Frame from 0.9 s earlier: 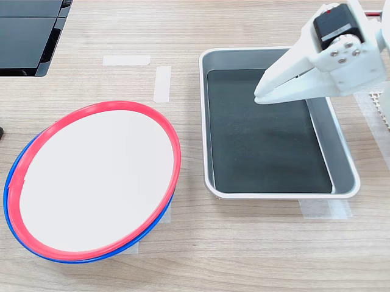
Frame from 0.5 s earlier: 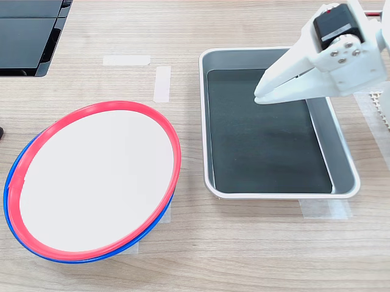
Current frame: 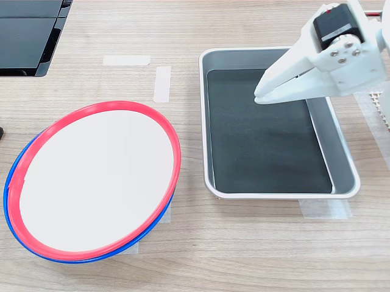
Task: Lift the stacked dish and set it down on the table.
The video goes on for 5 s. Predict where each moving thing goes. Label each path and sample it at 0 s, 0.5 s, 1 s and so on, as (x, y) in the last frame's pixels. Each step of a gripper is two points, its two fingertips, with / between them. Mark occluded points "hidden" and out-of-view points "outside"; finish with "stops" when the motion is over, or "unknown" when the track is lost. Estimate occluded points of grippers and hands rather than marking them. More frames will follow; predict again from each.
white bowl with red rim: (94, 181) (94, 181) (94, 181) (94, 181) (90, 180) (85, 178) (77, 176) (68, 91) (113, 29) (114, 50) (112, 60)
gripper: (240, 86)/(240, 86) (240, 86)/(240, 86) (237, 90)/(233, 78) (179, 123)/(169, 97) (152, 163)/(140, 134) (135, 177)/(126, 155) (127, 166)/(127, 165) (114, 92)/(113, 92) (144, 32)/(144, 31) (149, 53)/(149, 53) (140, 62)/(140, 62)

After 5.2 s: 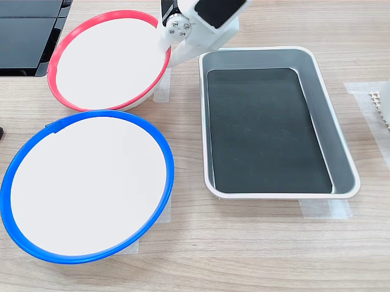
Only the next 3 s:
gripper: (142, 65)/(142, 65) (148, 63)/(148, 61) (171, 60)/(169, 54) (184, 39)/(184, 39) (222, 76)/(222, 76) (239, 86)/(239, 86) (240, 86)/(240, 86)

